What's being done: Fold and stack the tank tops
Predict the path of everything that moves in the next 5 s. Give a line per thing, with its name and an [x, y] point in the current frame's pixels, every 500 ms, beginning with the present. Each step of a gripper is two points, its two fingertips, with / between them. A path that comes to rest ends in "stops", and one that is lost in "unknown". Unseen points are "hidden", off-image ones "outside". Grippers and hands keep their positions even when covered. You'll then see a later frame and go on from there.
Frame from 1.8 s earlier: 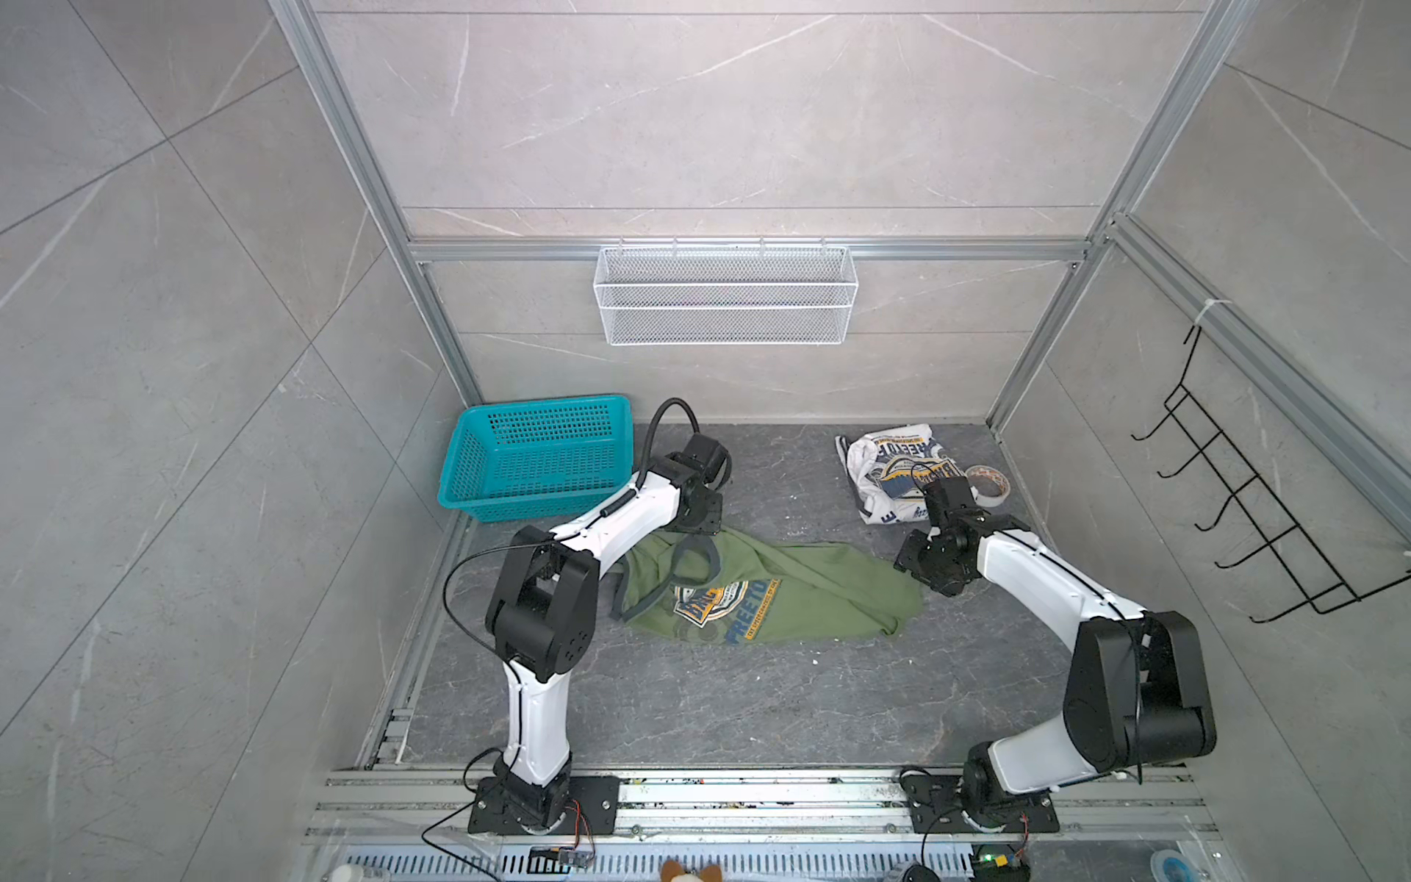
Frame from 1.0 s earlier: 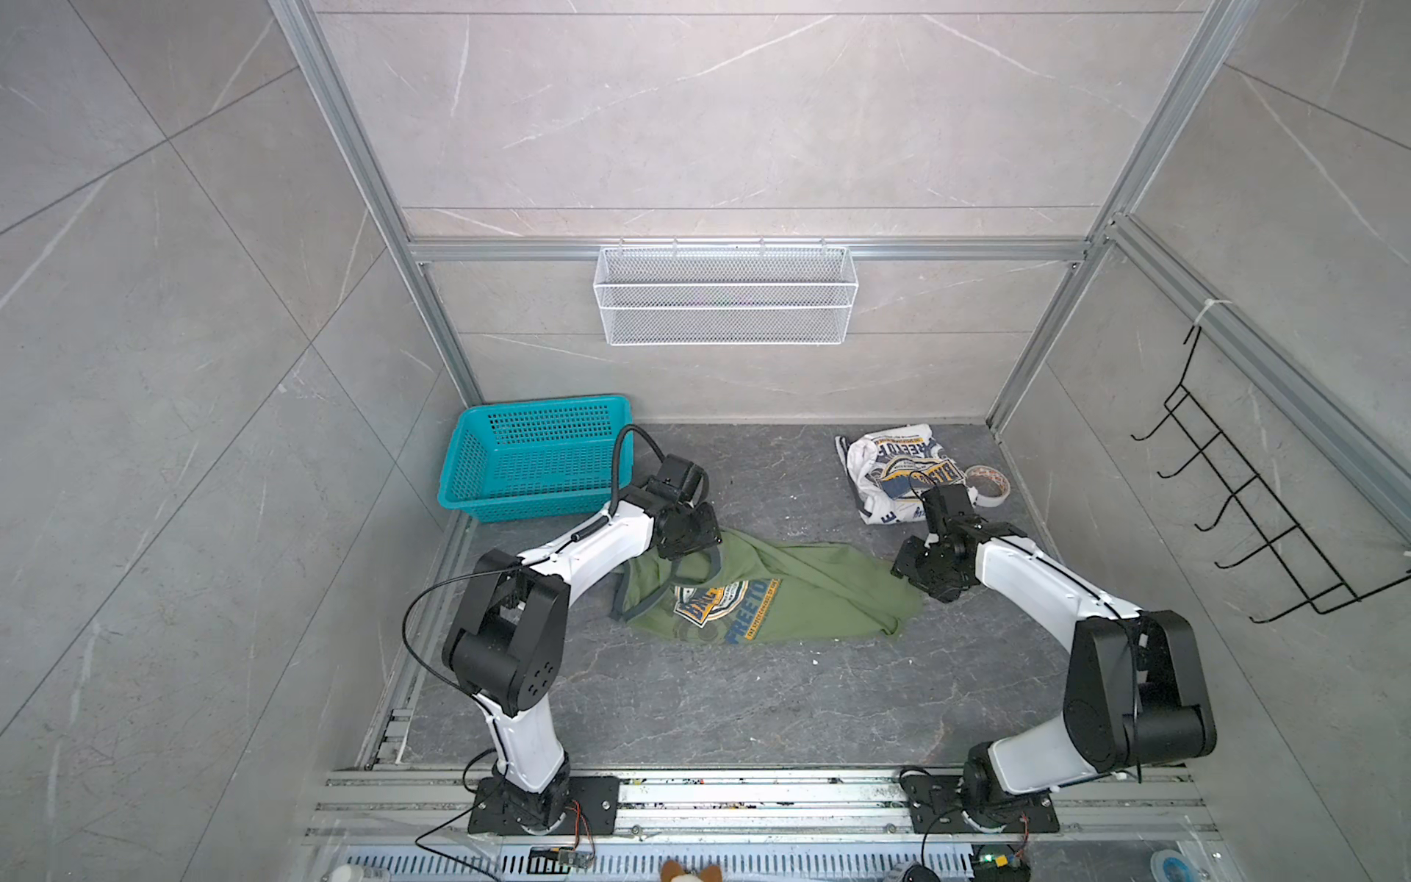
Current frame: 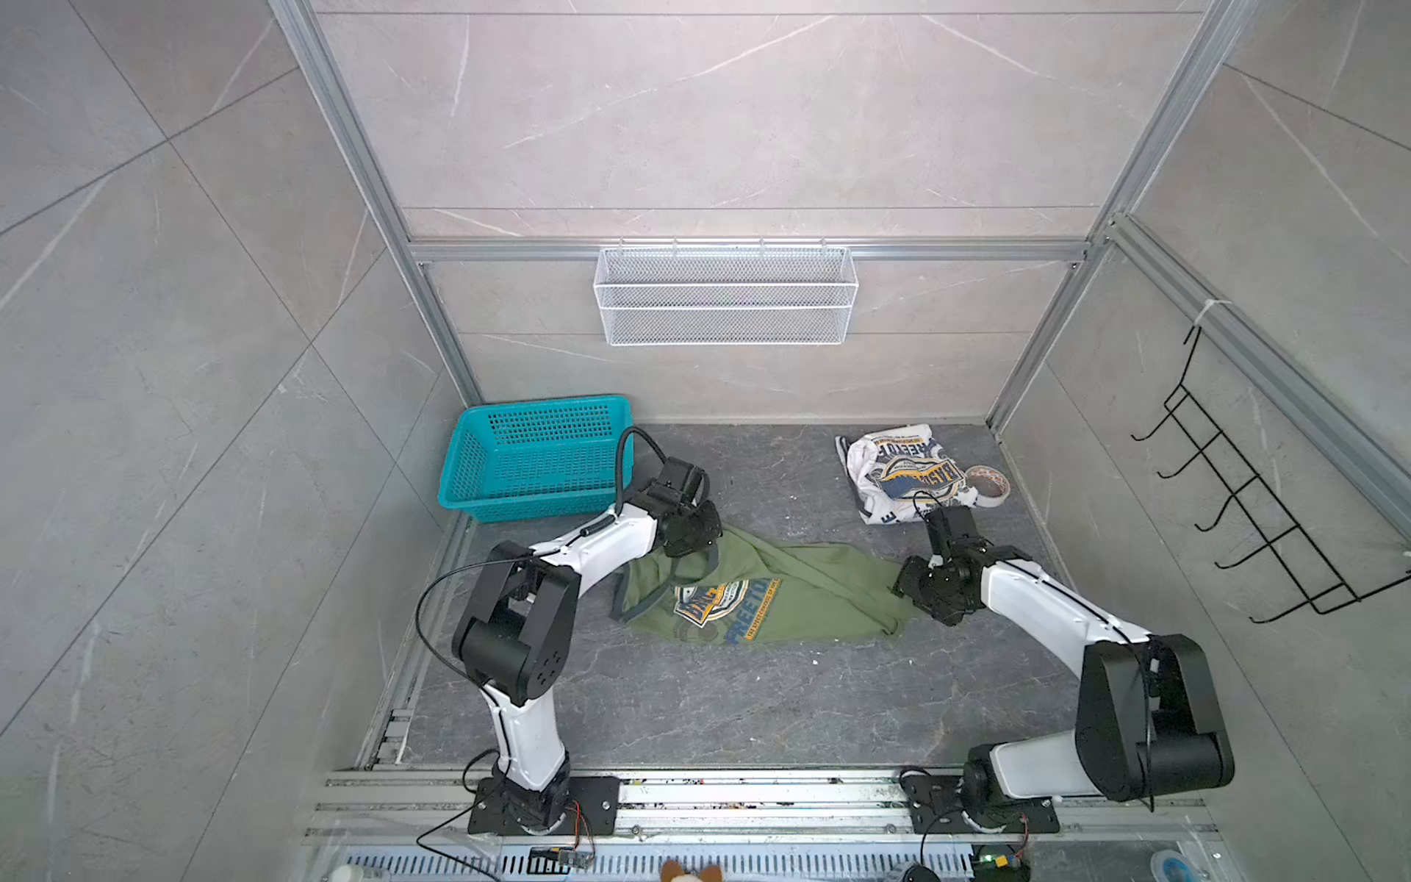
robot's left gripper: [713, 533]/[714, 532] [700, 529]/[701, 528] [696, 529]/[697, 529] [693, 530]/[694, 530] [683, 517]/[684, 516] [675, 505]/[676, 505] [676, 509]/[677, 509] stops
robot's right gripper: [896, 589]/[927, 607] [900, 590]/[914, 600] [896, 591]/[921, 607] [896, 588]/[909, 597] [904, 555]/[905, 555] [884, 521]/[907, 538] [873, 526]/[894, 542] [854, 534]/[874, 555] [855, 516]/[870, 533] [862, 509]/[874, 523] [874, 515]/[875, 516]

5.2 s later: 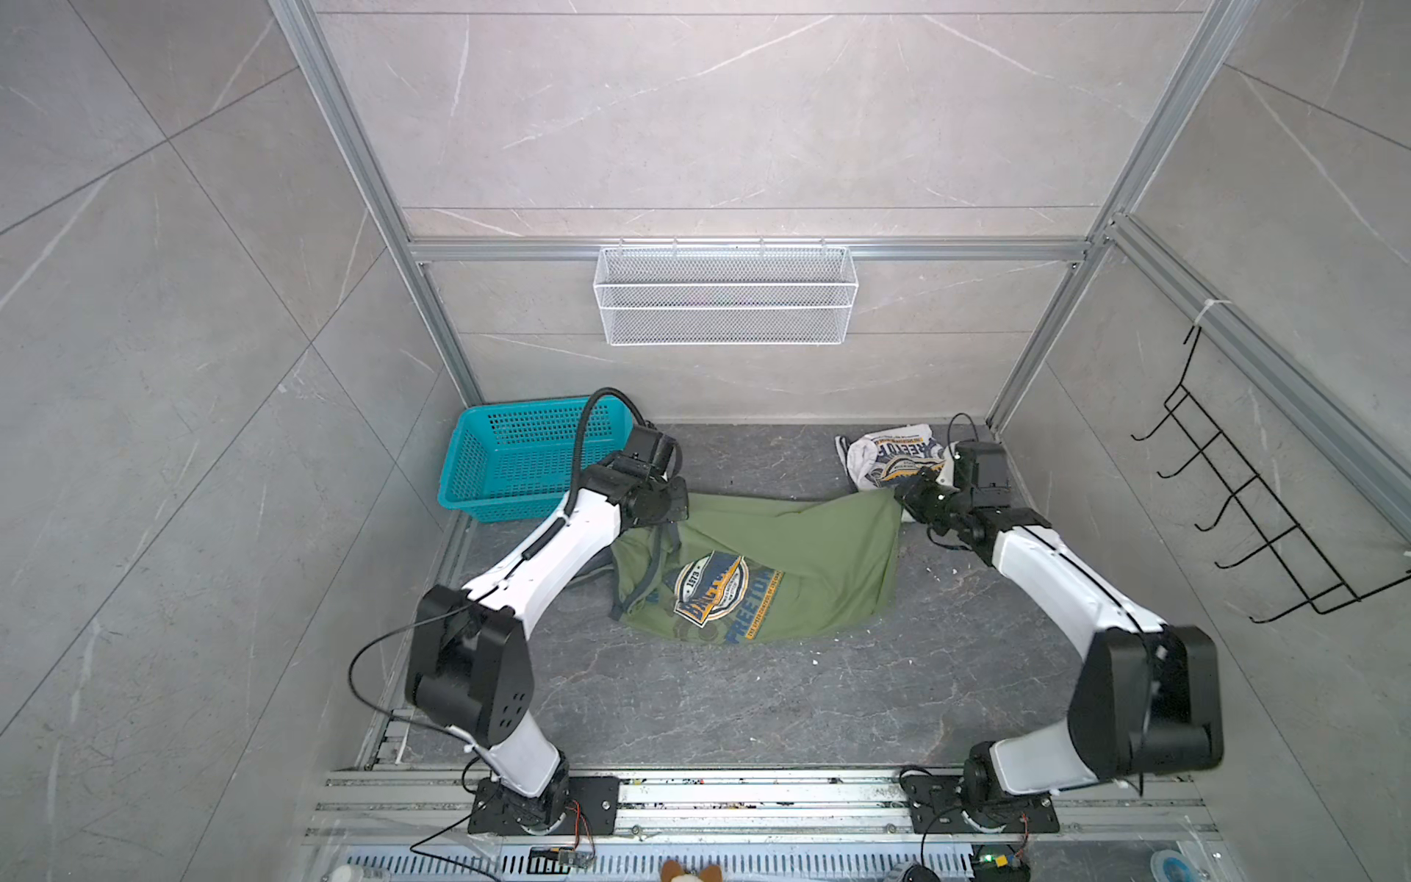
green tank top: [756, 567] [754, 531] [789, 520] [807, 505] [822, 399] [796, 482] [769, 564] [773, 572] [775, 580] stops
robot's left gripper: [669, 503]/[670, 503] [626, 469]/[628, 469] [593, 426]/[595, 425] [670, 364]/[672, 363] [666, 353]/[668, 353] [689, 597]/[690, 597] [668, 653]/[669, 653] [643, 661]/[668, 656] [653, 558]/[695, 550] [692, 555]/[731, 550] [681, 589]/[720, 584]
robot's right gripper: [897, 490]/[897, 491] [967, 460]/[968, 460] [1039, 431]/[1039, 431] [986, 372]/[987, 373] [1003, 376]/[1003, 376] [922, 594]/[922, 595] [943, 655]/[944, 656] [942, 667]/[973, 701] [908, 592]/[941, 621] [887, 556]/[918, 580] [886, 565]/[902, 576]

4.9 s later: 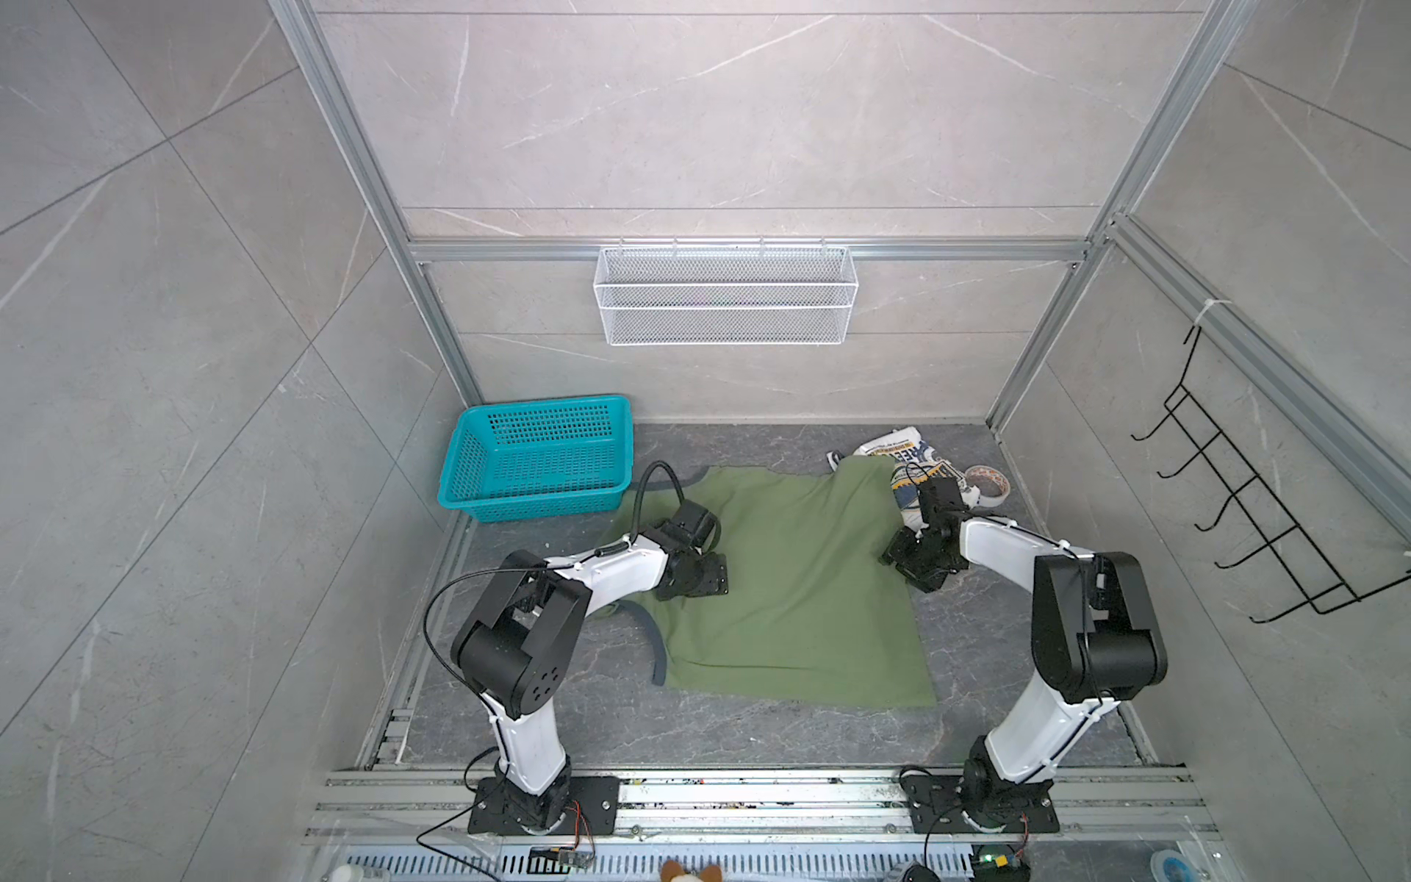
robot's left gripper: [683, 585]/[722, 581] [673, 629]/[714, 626] [682, 651]/[727, 653] [579, 629]/[622, 607] [575, 680]/[600, 660] [583, 628]/[585, 627] [577, 590]/[603, 584] [543, 628]/[575, 604] [570, 623]/[585, 611] [666, 564]/[670, 562] [676, 585]/[703, 579]
robot's right gripper: [883, 562]/[906, 579] [897, 572]/[898, 572] [871, 584]/[888, 592] [848, 598]/[870, 606] [848, 608]/[870, 617] [855, 598]/[876, 606] [859, 594]/[879, 604] [861, 593]/[882, 602] [859, 593]/[879, 602] [772, 588]/[793, 586] [773, 568]/[793, 569]

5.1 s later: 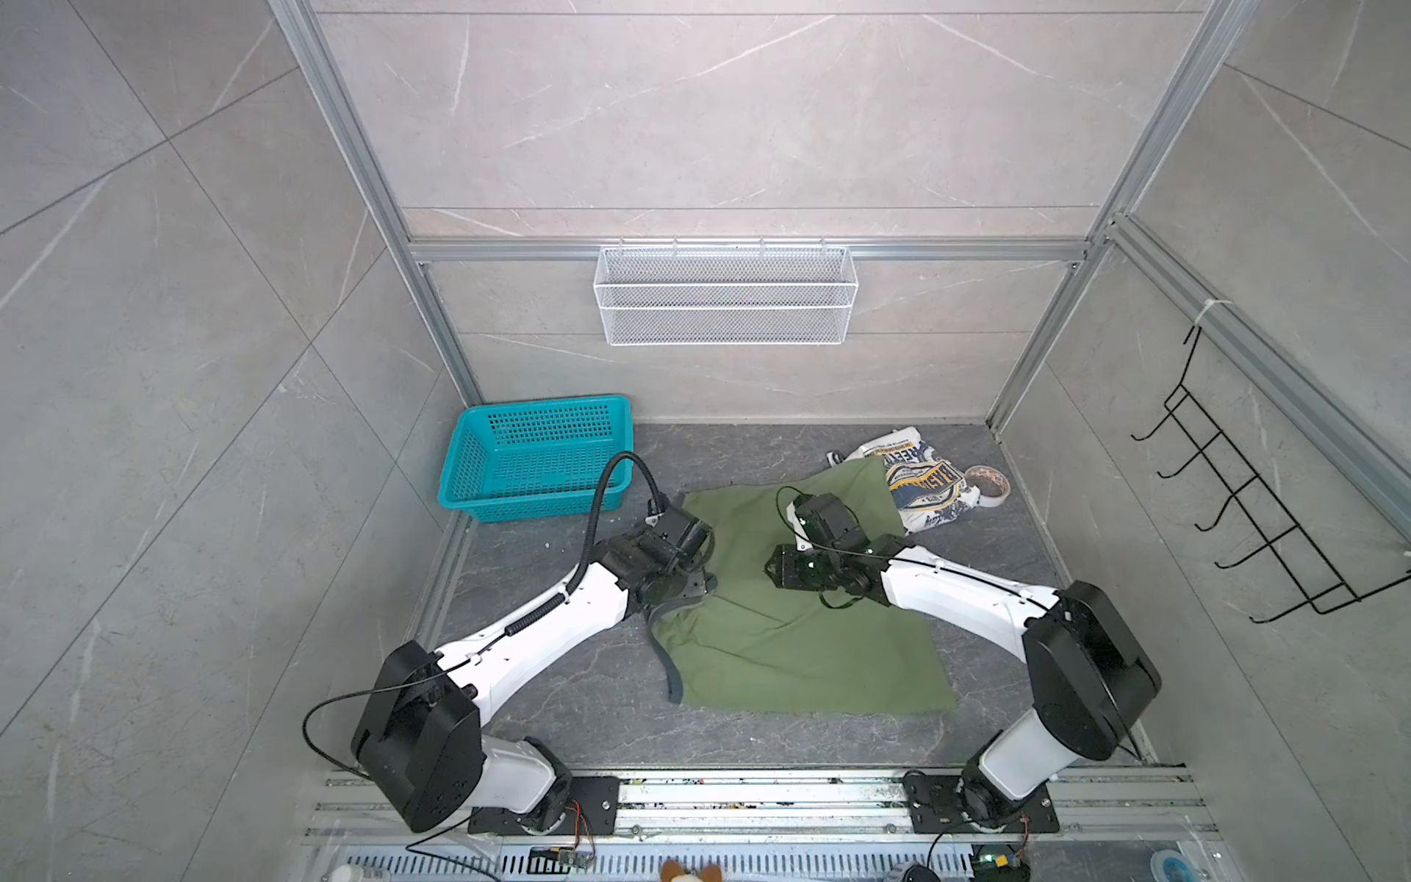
robot's left gripper: [669, 578]/[694, 573] [687, 587]/[710, 589] [688, 592]/[692, 592] [658, 603]/[659, 603] [657, 601]/[658, 601] [652, 609]/[654, 608] [618, 622]/[644, 608] [619, 617]/[649, 604] [608, 632]/[625, 623] [607, 611]/[623, 600] [627, 615]/[649, 601]
robot's right gripper: [765, 569]/[784, 571] [739, 572]/[753, 577] [726, 582]/[740, 586] [684, 594]/[700, 600] [668, 597]/[685, 603] [673, 599]/[674, 599] [672, 604]/[672, 604] [656, 598]/[656, 598] stops

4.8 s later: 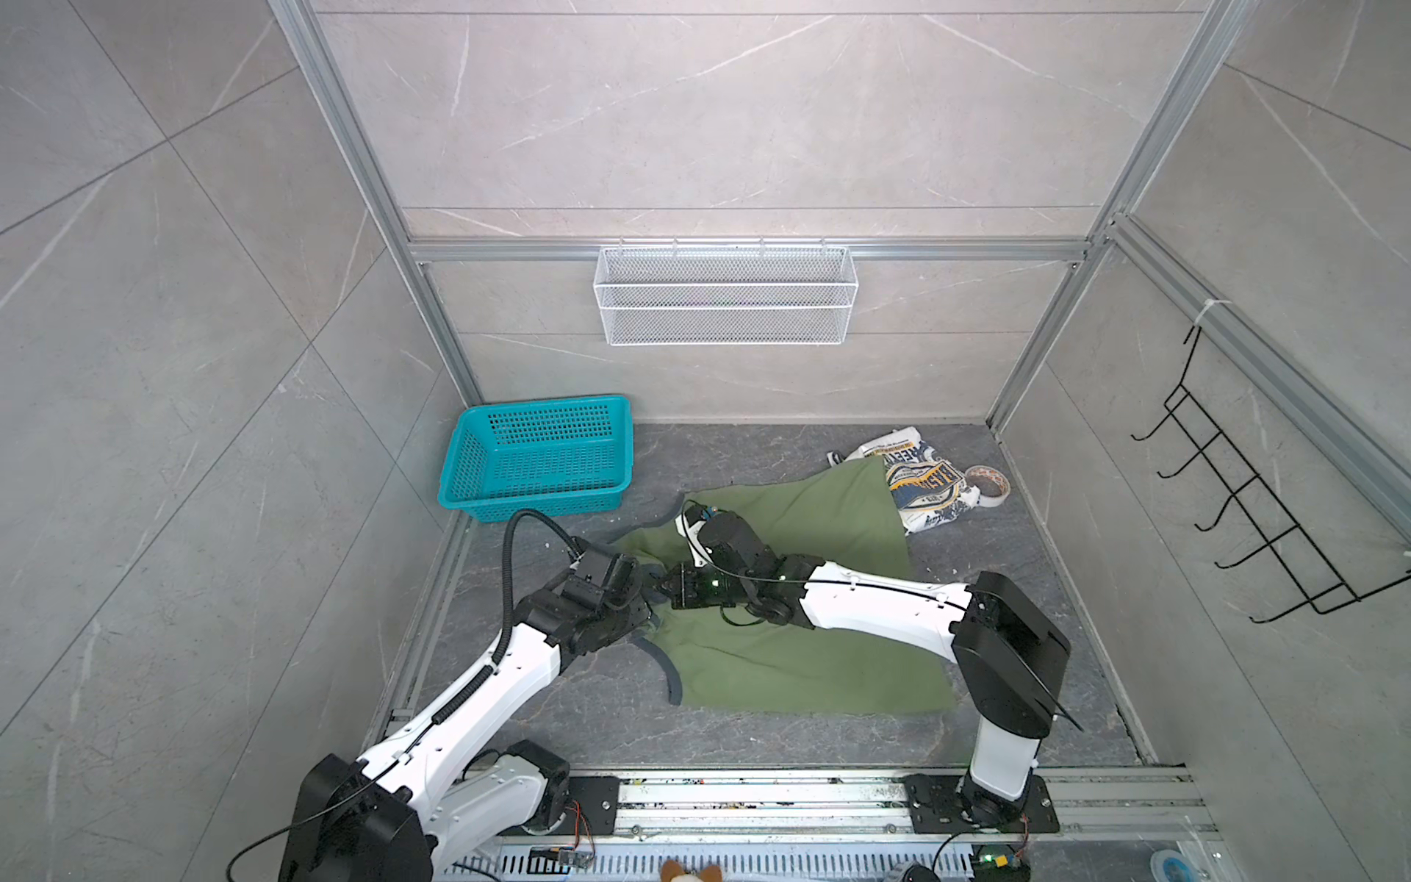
robot's left gripper: [622, 613]/[641, 601] [630, 619]/[649, 606] [631, 620]/[646, 610] [618, 635]/[630, 627] [624, 614]/[641, 601] [634, 620]/[647, 610] [631, 617]/[642, 608] [637, 621]/[649, 608] [646, 617]/[654, 609] [652, 614]/[658, 609] [651, 605]/[670, 592]
robot's right gripper: [659, 587]/[659, 587] [657, 589]/[658, 589] [659, 588]/[660, 588] [661, 582]/[662, 582] [659, 585]/[660, 585] [658, 587]/[659, 587] [659, 585]/[660, 585] [652, 587]/[653, 587] [681, 594]/[681, 594] [697, 596]/[703, 599] [685, 594]/[701, 598]

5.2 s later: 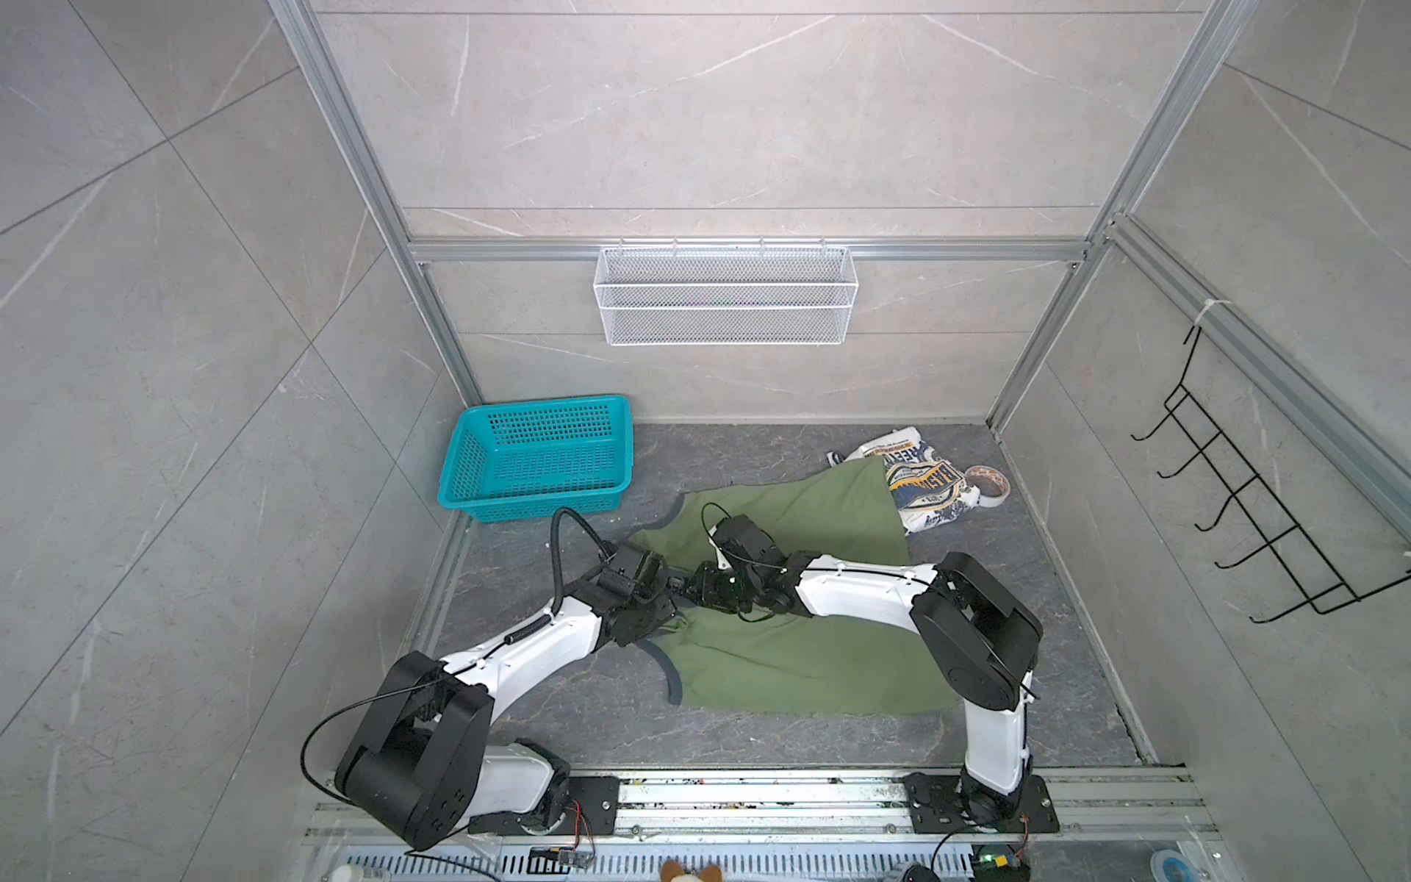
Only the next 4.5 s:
robot's left gripper: [649, 615]/[665, 604] [651, 608]/[651, 607] [604, 612]/[607, 609] [574, 634]/[609, 610] [612, 585]/[651, 575] [561, 624]/[587, 606] [600, 584]/[641, 569] [583, 626]/[593, 622] [528, 678]/[561, 637] [535, 586]/[565, 552]
robot's right gripper: [684, 593]/[697, 596] [686, 589]/[691, 590] [648, 568]/[649, 568] [667, 571]/[695, 571] [769, 586]/[798, 591] [821, 586]/[850, 596] [826, 575]/[856, 585] [842, 587]/[873, 598] [858, 596]/[889, 609] [859, 590]/[890, 604]

